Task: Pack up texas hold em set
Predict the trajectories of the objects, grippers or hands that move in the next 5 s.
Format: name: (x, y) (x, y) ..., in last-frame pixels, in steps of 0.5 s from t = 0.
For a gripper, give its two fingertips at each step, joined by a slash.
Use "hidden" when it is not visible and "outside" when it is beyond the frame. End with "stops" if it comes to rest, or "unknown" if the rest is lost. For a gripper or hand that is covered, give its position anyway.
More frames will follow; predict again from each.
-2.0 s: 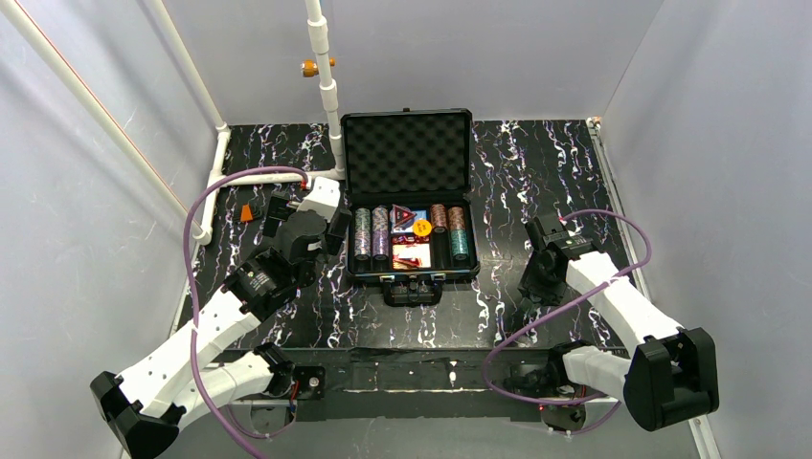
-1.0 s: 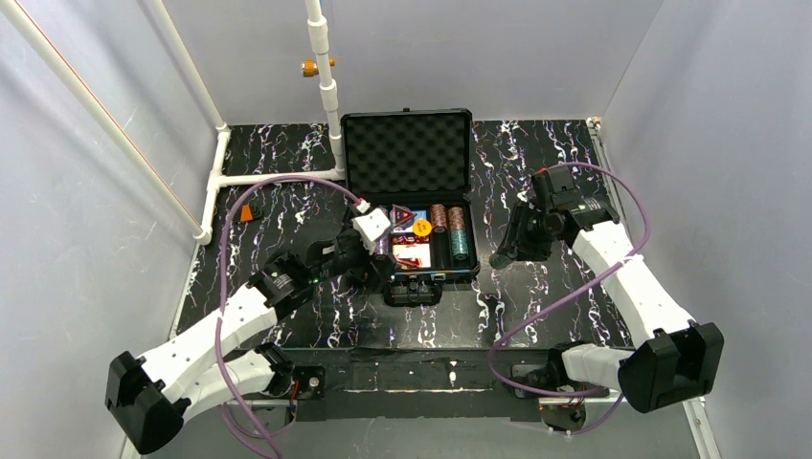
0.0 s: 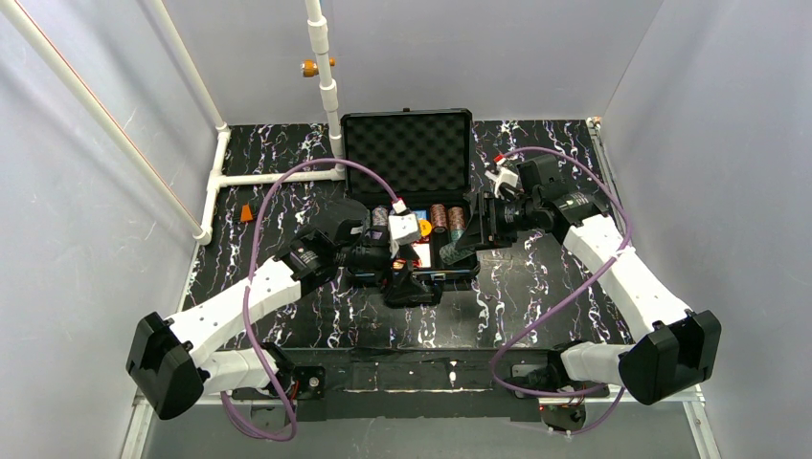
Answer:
dark green poker chip stack: (453, 252) (444, 255) (438, 258) (439, 261) (440, 261) (440, 260) (439, 257) hidden hidden hidden hidden
left gripper: (407, 243)/(417, 288) (417, 246)/(423, 289) (429, 248)/(428, 288) (433, 249)/(430, 283) (438, 250)/(431, 277) (438, 248)/(433, 274) (438, 246)/(435, 271) (442, 240)/(441, 268) (445, 238)/(442, 264) (453, 232)/(451, 258) (465, 217)/(467, 245)
right gripper: (457, 242)/(464, 255) (448, 244)/(455, 258) (442, 248)/(450, 262) (440, 251)/(449, 264) (439, 252)/(448, 265) (456, 237)/(468, 250) (480, 216)/(497, 229) (495, 219)/(518, 229) (498, 221)/(521, 233) (499, 224)/(524, 235) (500, 226)/(526, 238)

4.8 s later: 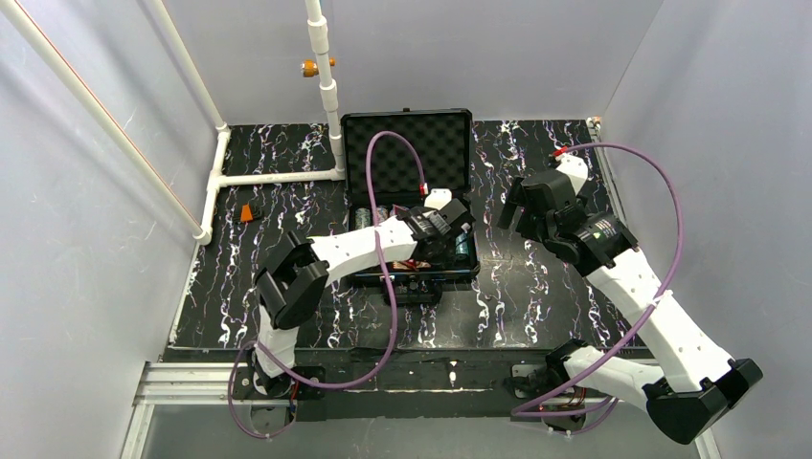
left gripper: (462, 222)/(462, 250) (473, 207)/(479, 234) (474, 205)/(481, 233) (475, 203)/(481, 234) (469, 201)/(477, 234) (429, 208)/(436, 243) (372, 221)/(376, 259) (345, 240)/(345, 282) (340, 256)/(339, 302) (339, 262)/(337, 307) (340, 262)/(339, 306)
right gripper: (500, 226)/(525, 237) (500, 228)/(526, 240) (501, 230)/(528, 242) (501, 232)/(528, 243) (502, 230)/(528, 241) (491, 214)/(516, 224) (472, 193)/(497, 200) (450, 156)/(474, 163) (456, 123)/(481, 131) (469, 117)/(491, 130) (471, 117)/(488, 135)

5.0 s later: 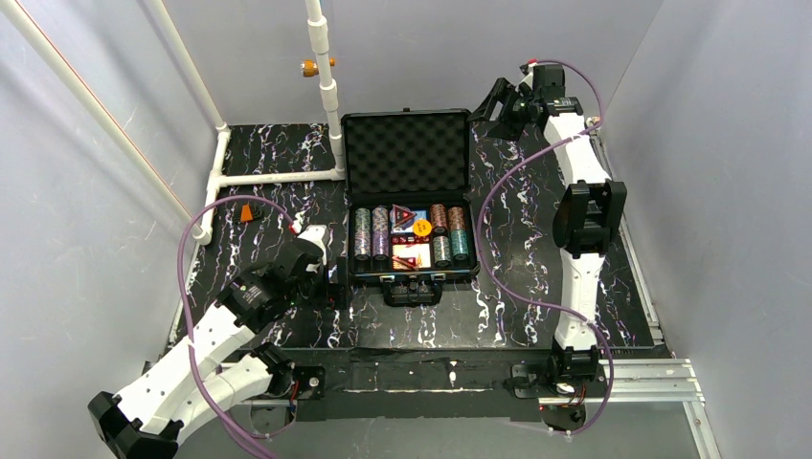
black poker case with hinged lid: (410, 205) (410, 205) (410, 205) (410, 205) (410, 206) (410, 212) (411, 229) (412, 243) stops
left gripper: (340, 262)/(339, 306) (341, 262)/(340, 306) (341, 262)/(340, 307) (341, 262)/(340, 307) (341, 262)/(340, 307) (341, 262)/(341, 307) (341, 262)/(341, 308) (341, 262)/(341, 309) (344, 262)/(344, 308) (353, 257)/(353, 304) (368, 254)/(368, 300)
right gripper: (471, 118)/(488, 136) (472, 106)/(485, 124) (471, 101)/(480, 118) (471, 122)/(475, 140) (472, 124)/(475, 145) (465, 127)/(472, 148) (451, 149)/(462, 164) (441, 183)/(454, 194) (435, 202)/(451, 209) (432, 226)/(449, 229) (435, 230)/(453, 233)

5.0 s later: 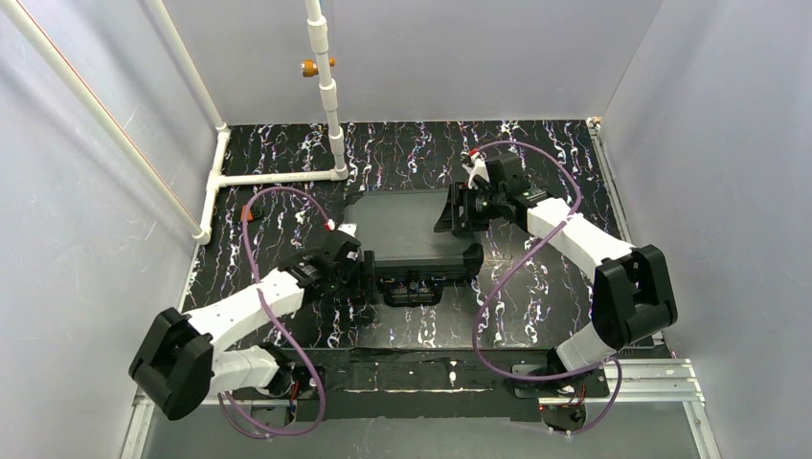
black poker case with hinged lid: (412, 243) (413, 242) (422, 229) (426, 223) stops
left gripper: (369, 254)/(369, 299) (374, 251)/(372, 296) (379, 234)/(377, 275) (375, 229)/(374, 268) (368, 240)/(370, 276) (375, 249)/(378, 282) (380, 262)/(382, 288) (387, 274)/(386, 294) (392, 280)/(390, 297) stops
right gripper: (435, 231)/(453, 233) (434, 233)/(452, 236) (439, 235)/(454, 238) (440, 237)/(455, 239) (431, 233)/(448, 235) (421, 232)/(435, 232) (415, 230)/(423, 232) stops

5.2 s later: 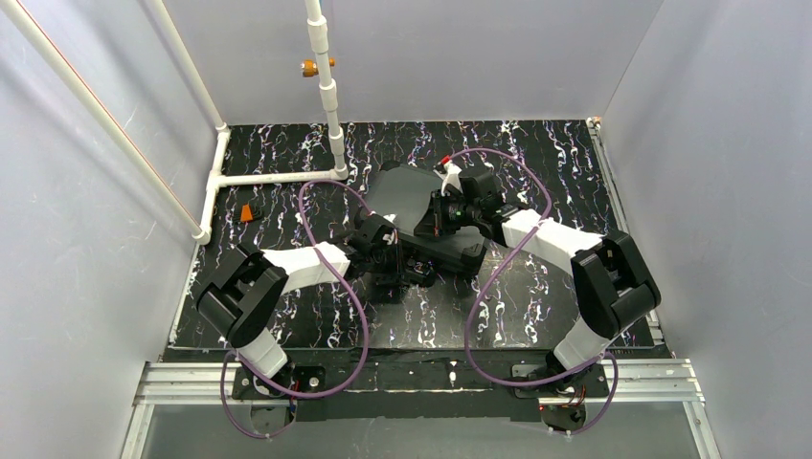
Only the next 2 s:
left gripper: (398, 283)/(396, 301) (404, 275)/(401, 291) (411, 258)/(407, 271) (410, 250)/(406, 262) (406, 246)/(402, 259)

